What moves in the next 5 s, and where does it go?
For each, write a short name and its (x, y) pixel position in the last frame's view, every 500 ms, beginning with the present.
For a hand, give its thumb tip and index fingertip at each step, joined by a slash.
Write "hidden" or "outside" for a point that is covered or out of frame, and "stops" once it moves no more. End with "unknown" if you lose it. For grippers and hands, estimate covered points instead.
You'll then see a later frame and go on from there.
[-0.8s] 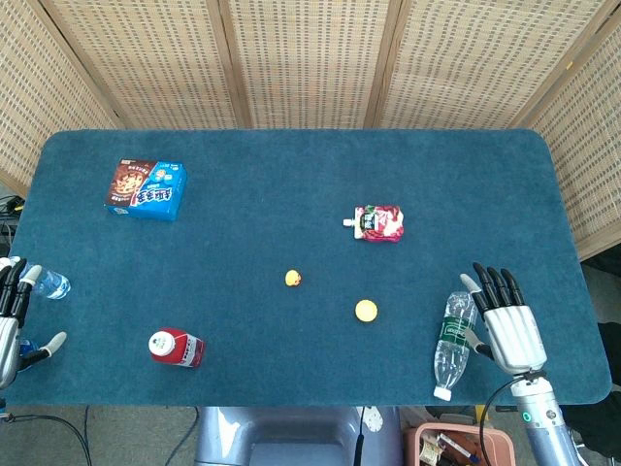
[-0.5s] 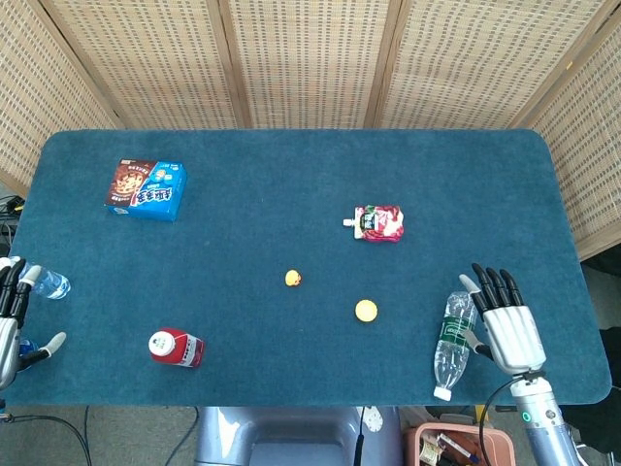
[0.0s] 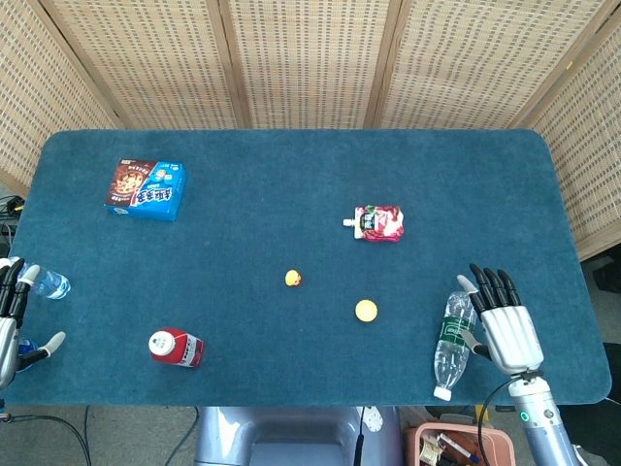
small yellow toy duck: (293, 279) (293, 279) (293, 279) (293, 279) (293, 279) (293, 279) (294, 282) (294, 284) (306, 283) (335, 287) (348, 298)
left robot hand: (63, 334)/(37, 266) (59, 333)/(31, 265) (58, 331)/(29, 264) (57, 330)/(28, 262) (53, 329)/(22, 260) (50, 327)/(18, 259) (51, 327)/(20, 259) (52, 327)/(22, 259) stops
right robot hand: (463, 332)/(459, 277) (440, 313)/(433, 258) (394, 296)/(383, 250) (328, 293)/(313, 260) (300, 297)/(283, 265) (296, 292)/(278, 262) (297, 289)/(282, 267) (297, 290)/(283, 270) (308, 289)/(294, 267) (337, 292)/(325, 270) (350, 303)/(337, 282)

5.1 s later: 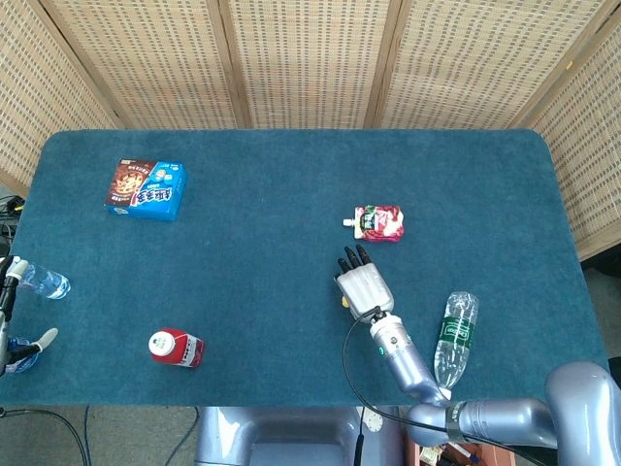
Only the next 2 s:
small yellow toy duck: (349, 300) (357, 304) (364, 309) stops
right robot hand: (351, 305)/(339, 284) (359, 309)/(347, 288) (366, 313)/(353, 291) (369, 316)/(353, 288) (374, 305)/(358, 266)

